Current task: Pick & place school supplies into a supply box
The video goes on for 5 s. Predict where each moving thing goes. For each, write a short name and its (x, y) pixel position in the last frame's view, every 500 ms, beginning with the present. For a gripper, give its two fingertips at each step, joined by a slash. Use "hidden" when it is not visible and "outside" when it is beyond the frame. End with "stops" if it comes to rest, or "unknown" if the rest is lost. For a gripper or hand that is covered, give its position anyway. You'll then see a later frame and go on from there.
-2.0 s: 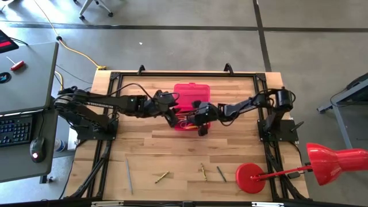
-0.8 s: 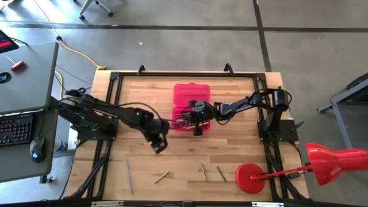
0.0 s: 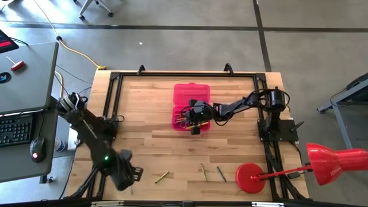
gray pencil: (129, 177) hidden hidden (135, 175) (146, 160) (154, 150) (155, 147) (156, 146) (156, 145) (156, 145) (150, 143)
robot's left gripper: (125, 174)/(131, 176) (125, 175)/(131, 176) (126, 176)/(132, 177) (132, 176)/(133, 177) (145, 161)/(147, 162) (153, 148)/(155, 149) (155, 141)/(159, 143) (157, 140)/(160, 141) (157, 135)/(161, 136) (158, 135)/(160, 136) (156, 133)/(156, 133)
robot's right gripper: (182, 121)/(181, 118) (182, 122)/(182, 119) (182, 124)/(181, 120) (182, 124)/(181, 120) (182, 124)/(181, 121) (181, 129)/(180, 126) (179, 136)/(178, 133) (180, 141)/(179, 138) (179, 146)/(178, 143) (177, 146)/(176, 143) (181, 161)/(179, 158)

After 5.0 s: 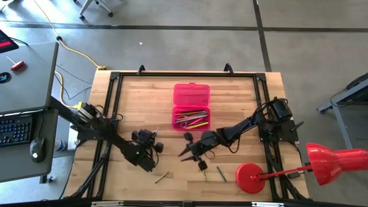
gray pencil: (150, 143) (144, 133) (143, 129) (140, 131) (140, 130) (140, 130) (140, 130) (140, 131) (142, 130) (143, 130) hidden
robot's left gripper: (156, 133)/(156, 133) (172, 123)/(172, 123) (155, 114)/(158, 117) (145, 121)/(146, 123) (143, 126)/(144, 127) (144, 125)/(145, 126) (144, 125)/(147, 128) (150, 126)/(152, 130) (154, 122)/(156, 126) (154, 122)/(157, 126) (154, 126)/(154, 127)
robot's right gripper: (181, 161)/(179, 158) (188, 173)/(186, 170) (191, 171)/(189, 168) (189, 168)/(187, 165) (188, 167)/(186, 164) (188, 167)/(186, 163) (185, 164)/(184, 161) (185, 164)/(183, 161) (184, 164)/(183, 161) (185, 165)/(183, 161) (186, 167)/(184, 164)

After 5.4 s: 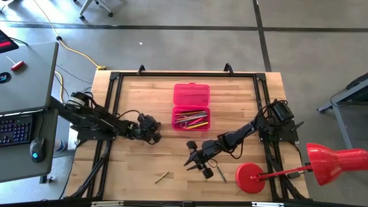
gray pencil: hidden hidden hidden (144, 135) (143, 134) (143, 133) (143, 130) stops
robot's left gripper: (159, 125)/(159, 126) (163, 126)/(163, 126) (157, 125)/(159, 128) (148, 131)/(149, 133) (147, 134)/(148, 137) (147, 133)/(148, 135) (146, 128)/(147, 131) (148, 129)/(149, 131) (151, 127)/(152, 129) (151, 119)/(154, 124) (150, 120)/(153, 123)

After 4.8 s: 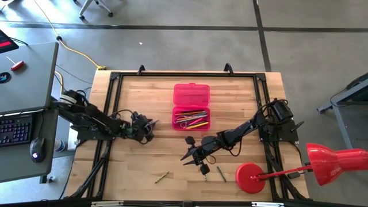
gray pencil: (143, 128) hidden hidden hidden (190, 118) stops
robot's left gripper: (150, 120)/(154, 124) (149, 120)/(151, 122) (154, 120)/(154, 121) (175, 118)/(176, 119) (199, 110)/(199, 110) (201, 114)/(201, 116) (203, 105)/(204, 110) (185, 98)/(185, 105) (178, 110)/(178, 116) stops
robot's right gripper: (183, 165)/(182, 162) (184, 167)/(183, 164) (184, 168)/(183, 165) (189, 174)/(188, 171) (198, 168)/(197, 165) (200, 165)/(199, 162) (200, 165)/(199, 162) (204, 175)/(201, 173) (206, 180)/(202, 178) (204, 173)/(201, 172) (201, 168)/(199, 167)

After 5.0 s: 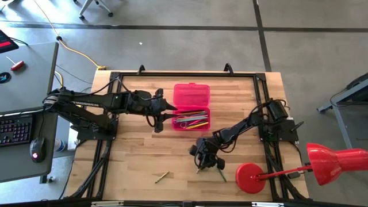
yellow crayon: (201, 166) hidden hidden (185, 117) stops
yellow-green crayon: (162, 177) (162, 177) (162, 177) (162, 177) (162, 177) (162, 177) (162, 177) (163, 178) (166, 173) (178, 150) (189, 125)
robot's left gripper: (177, 110)/(178, 116) (176, 110)/(176, 116) (177, 109)/(177, 116) (177, 113)/(177, 119) (174, 128)/(173, 134) (165, 134)/(165, 140) (160, 129)/(161, 136) stops
robot's right gripper: (201, 168)/(199, 167) (198, 167)/(197, 167) (188, 124)/(188, 123) (187, 117)/(187, 115) (184, 126)/(184, 122) (179, 163)/(176, 159) (163, 183)/(160, 179) (164, 181)/(161, 178) (163, 177)/(163, 176) (174, 156)/(173, 156) (188, 118)/(188, 118)

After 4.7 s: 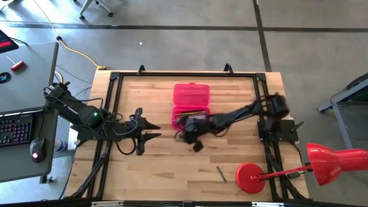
yellow-green crayon: (185, 136) (191, 117) (187, 118) stops
dark green crayon: (221, 174) (221, 174) (221, 174) (221, 174) (221, 174) (221, 174) (220, 175) (211, 154) (196, 121) (192, 114) (192, 115)
robot's left gripper: (160, 128)/(161, 134) (160, 125)/(161, 132) (160, 125)/(161, 132) (160, 125)/(161, 132) (160, 126)/(161, 133) (160, 126)/(161, 133) (160, 126)/(161, 133) (160, 127)/(161, 133) (160, 127)/(161, 133) (162, 128)/(163, 134) (163, 122)/(166, 128)
robot's right gripper: (179, 140)/(179, 139) (190, 120)/(190, 119) (187, 126)/(186, 122) (208, 161)/(206, 158) (221, 175)/(219, 174) (223, 175)/(220, 175) (221, 176)/(221, 176) (204, 164)/(204, 164) (189, 120)/(189, 119) (190, 116)/(190, 115) (190, 114)/(190, 111)

